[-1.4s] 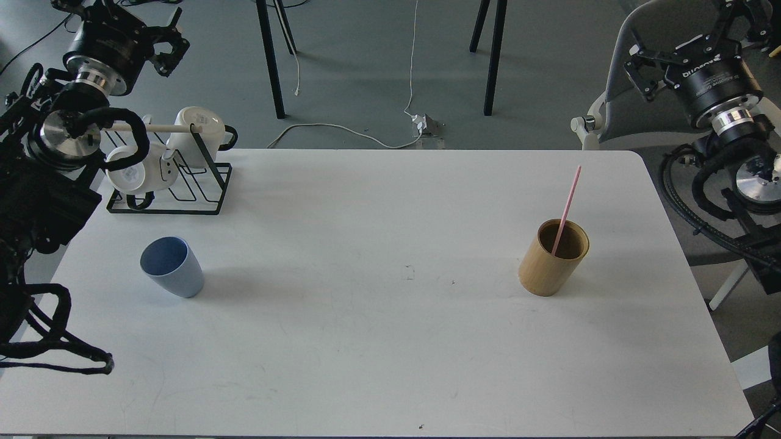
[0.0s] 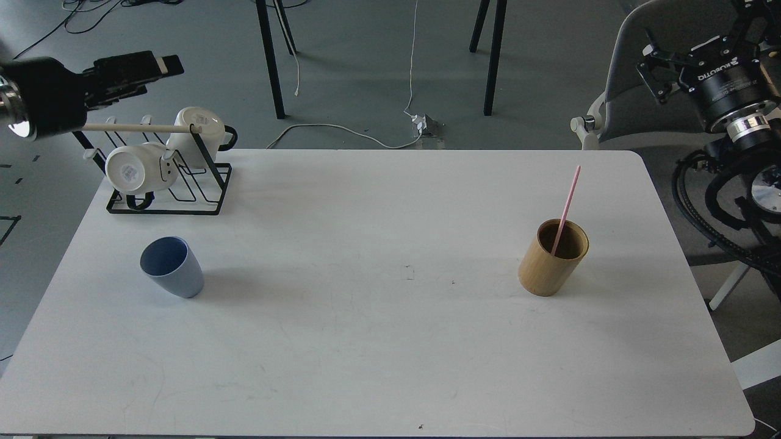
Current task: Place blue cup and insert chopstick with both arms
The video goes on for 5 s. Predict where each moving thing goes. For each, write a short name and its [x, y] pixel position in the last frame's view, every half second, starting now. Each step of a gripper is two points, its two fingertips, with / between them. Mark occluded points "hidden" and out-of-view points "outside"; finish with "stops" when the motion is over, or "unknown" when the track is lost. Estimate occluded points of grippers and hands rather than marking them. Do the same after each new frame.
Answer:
blue cup: [172, 267] [172, 267] [172, 268] [172, 269] [200, 258] [314, 227] [405, 250] [401, 277] [404, 295] stops
robot's left gripper: [172, 76]/[136, 93] [139, 184]/[97, 186] [152, 244]/[111, 239] [153, 251]/[134, 249] [158, 253]/[158, 253] [239, 180]/[238, 180] [391, 237]/[391, 236] [388, 270]/[386, 267] [392, 277]/[388, 265] [439, 192]/[406, 168] outside/[302, 0]
robot's right gripper: outside/[652, 26] outside/[661, 29] outside/[657, 30] outside/[659, 30] outside/[661, 29] outside/[681, 25] outside/[700, 33] outside/[703, 48] outside/[710, 54] outside/[737, 51] outside/[716, 56]

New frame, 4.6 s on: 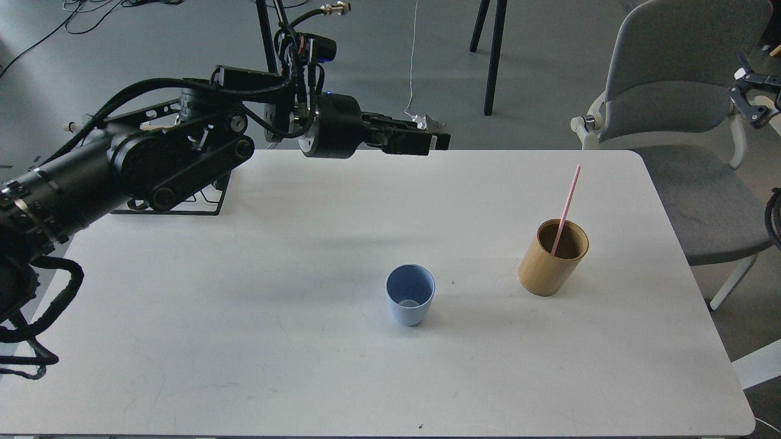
pink chopstick: [563, 224] [563, 224] [563, 224] [562, 224] [564, 221] [566, 186] [479, 112] [427, 193] [414, 237] [411, 254] [410, 256]
robot's left gripper: [440, 134]/[404, 123] outside outside/[177, 16] outside/[184, 42] outside/[185, 44] outside/[181, 40] outside/[173, 37] outside/[167, 29] stops
robot's right gripper: outside/[746, 47] outside/[706, 54] [613, 62]/[647, 83] [562, 187]/[590, 184] [553, 198]/[554, 198] [577, 156]/[577, 156] [487, 62]/[488, 62] [395, 184]/[395, 184] [403, 212]/[408, 210] [404, 214]/[428, 208] outside/[541, 40]

